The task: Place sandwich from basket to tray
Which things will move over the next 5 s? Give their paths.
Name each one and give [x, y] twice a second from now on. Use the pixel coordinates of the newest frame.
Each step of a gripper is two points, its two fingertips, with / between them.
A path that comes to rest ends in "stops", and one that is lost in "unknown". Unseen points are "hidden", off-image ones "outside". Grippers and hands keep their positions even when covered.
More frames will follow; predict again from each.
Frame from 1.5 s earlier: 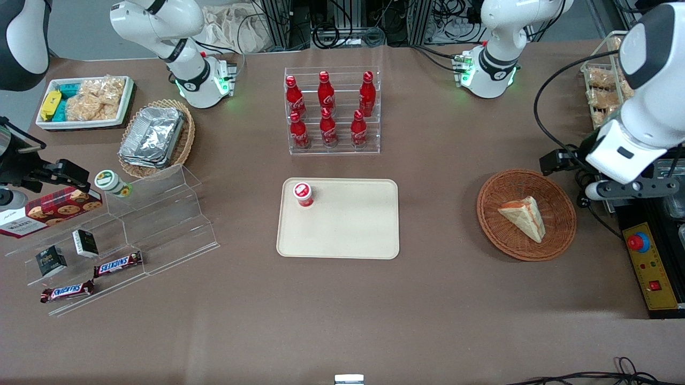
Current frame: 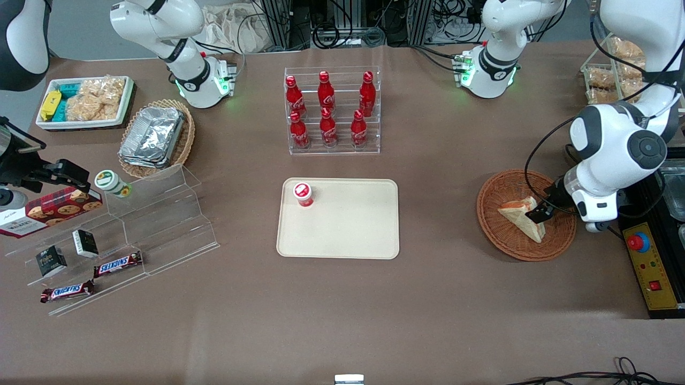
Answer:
wrapped triangular sandwich: [524, 218] [524, 218] [524, 218] [533, 220] [552, 204] [501, 207] hidden hidden hidden [377, 227] [377, 227]
gripper: [534, 220]/[549, 197] [526, 227]/[539, 204] [521, 223]/[530, 209] [535, 218]/[540, 211] [555, 197]/[561, 192] [470, 203]/[478, 202] [390, 216]/[396, 215] [375, 220]/[381, 219] [372, 219]/[387, 218] [386, 216]/[417, 209] [426, 206]/[459, 199]

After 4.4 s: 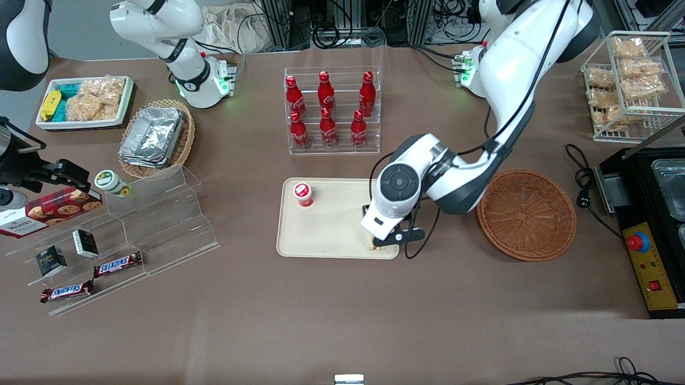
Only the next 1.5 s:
gripper: [375, 219]/[405, 213] [416, 208]/[449, 201] [465, 207]/[501, 202] [541, 202]/[582, 198]

